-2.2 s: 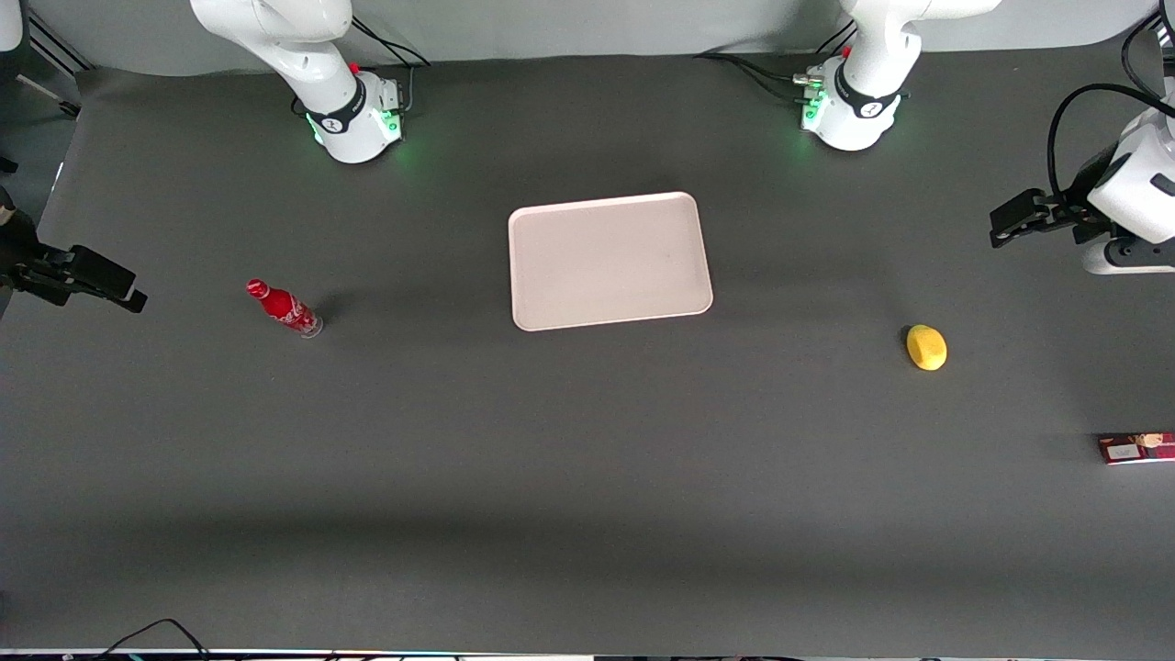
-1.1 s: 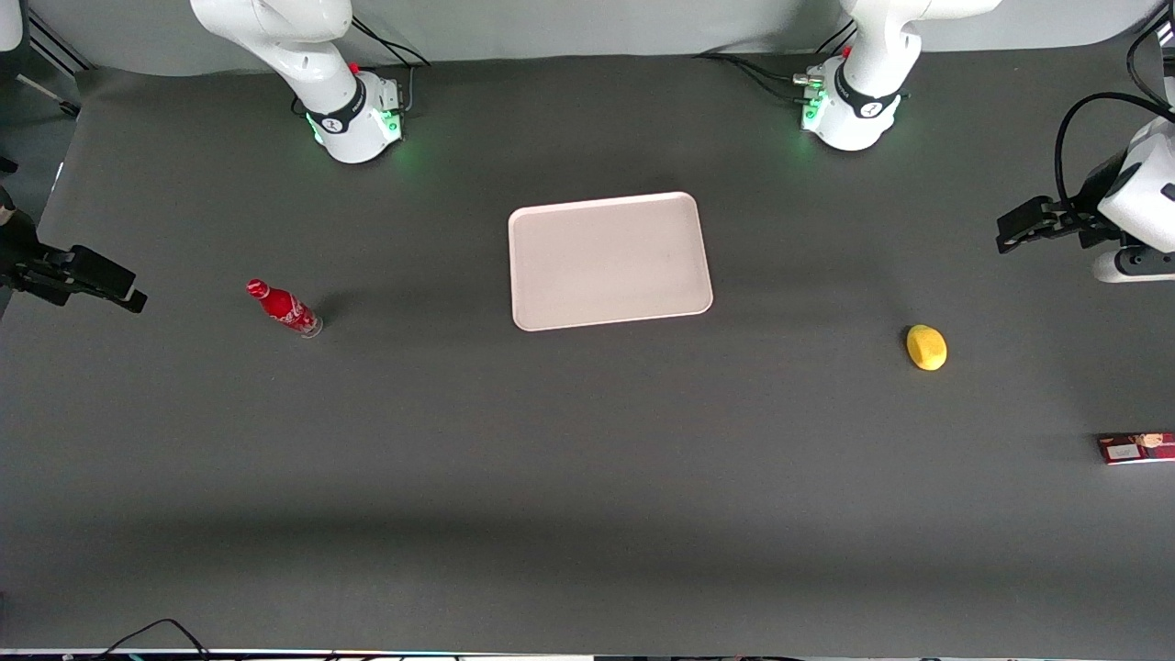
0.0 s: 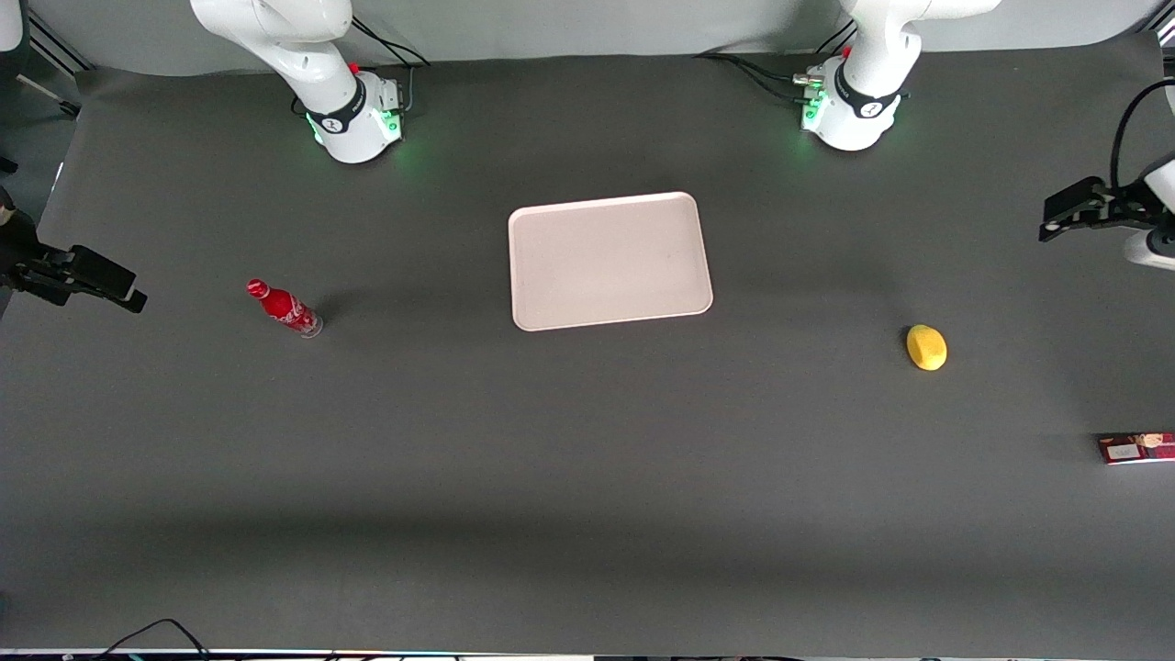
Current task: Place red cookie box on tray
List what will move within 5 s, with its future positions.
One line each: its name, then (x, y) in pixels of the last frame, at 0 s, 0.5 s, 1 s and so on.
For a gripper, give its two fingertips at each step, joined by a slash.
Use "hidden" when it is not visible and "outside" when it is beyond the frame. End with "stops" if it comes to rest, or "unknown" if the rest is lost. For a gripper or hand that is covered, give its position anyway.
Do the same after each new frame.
gripper: (1042, 236)/(1122, 250) (1115, 250)/outside outside outside outside outside outside outside outside outside outside

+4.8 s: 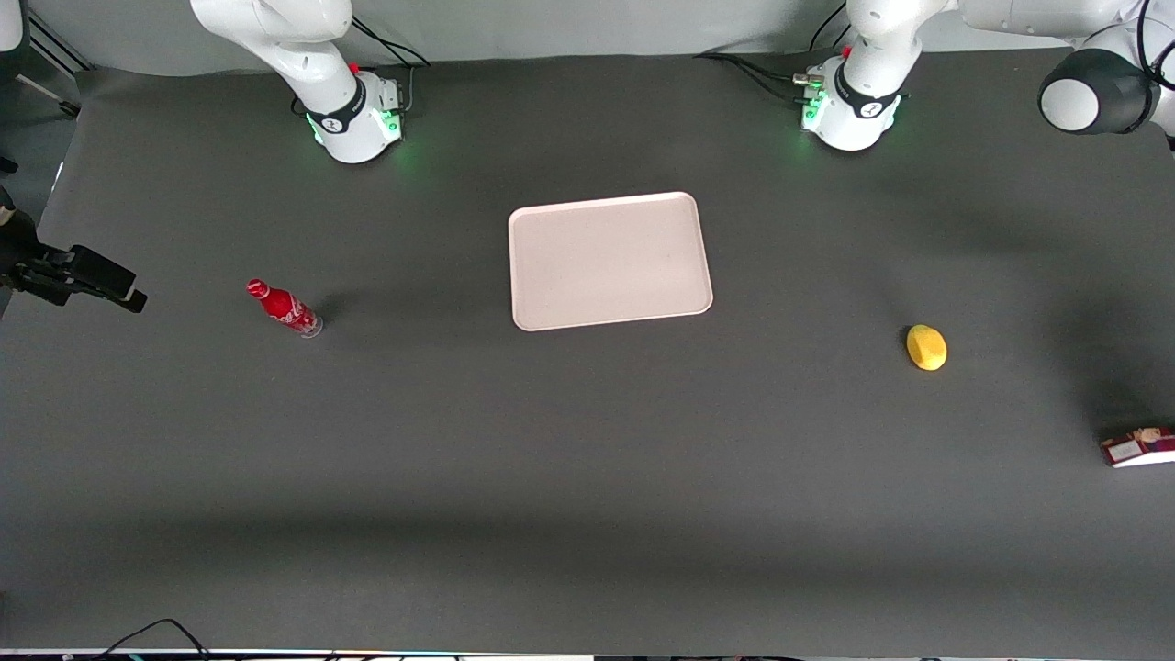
red cookie box: (1168, 442) (1169, 448) (1173, 452) hidden (1173, 422) (1052, 377) (917, 326) (790, 292) (705, 269) (676, 261) (679, 253)
gripper: outside outside outside outside outside (1132, 355)/(1142, 361) (935, 326)/(945, 328) (780, 295)/(790, 294) (691, 265)/(699, 264) (669, 262)/(676, 261) (674, 252)/(680, 251)

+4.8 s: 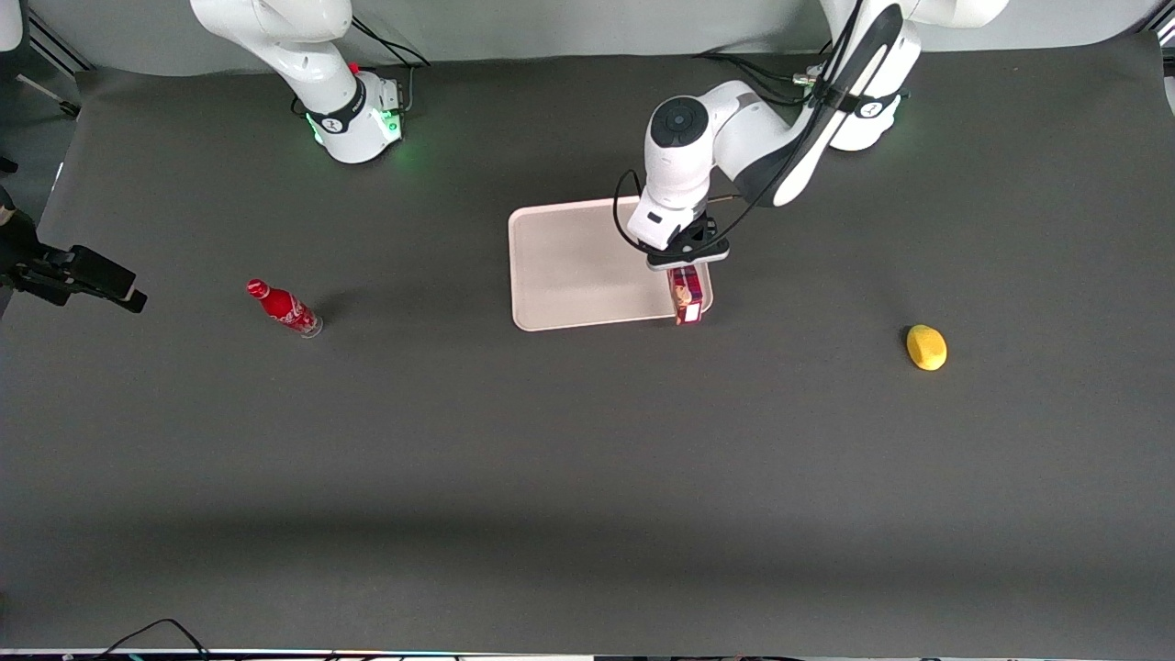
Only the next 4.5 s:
gripper: (674, 259)/(680, 258) (673, 249)/(679, 248) (672, 249)/(678, 248) (656, 250)/(693, 244) (652, 251)/(698, 243) (679, 242)/(735, 234) (832, 236)/(905, 234) (973, 252)/(1051, 257) (985, 255)/(1064, 259) (1017, 266)/(1098, 261)

